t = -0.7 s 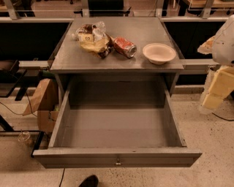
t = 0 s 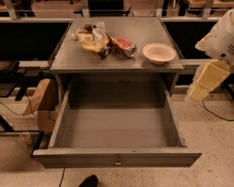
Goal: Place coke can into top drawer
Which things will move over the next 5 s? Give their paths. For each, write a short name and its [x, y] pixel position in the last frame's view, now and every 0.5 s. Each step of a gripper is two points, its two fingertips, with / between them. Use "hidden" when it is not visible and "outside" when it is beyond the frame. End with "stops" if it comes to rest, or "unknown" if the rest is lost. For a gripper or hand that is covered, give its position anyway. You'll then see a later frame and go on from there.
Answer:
robot gripper with yellow fingers: [189, 100]/[196, 46] [168, 86]/[188, 40] [148, 72]/[181, 34] [135, 65]/[168, 33] [122, 59]/[156, 32] [111, 53]/[143, 33] [106, 53]/[138, 34] [107, 50]/[137, 35] [108, 47]/[136, 35] [108, 45]/[135, 36] [111, 45]/[132, 38]

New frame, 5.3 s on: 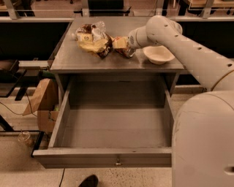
red coke can: [124, 47] [125, 46] [128, 44] [137, 34] [141, 40] [144, 54] [147, 68] [142, 86] [137, 99] [137, 103] [137, 106]
robot gripper with yellow fingers: [114, 45]/[129, 39] [116, 45]/[129, 40] [120, 43]/[132, 38] [128, 34]/[139, 29] [132, 41]/[143, 34] [136, 55]/[146, 48] [139, 70]/[148, 61] [135, 88]/[143, 80] [131, 100]/[138, 93] [131, 103]/[139, 97] [131, 106]/[139, 100]

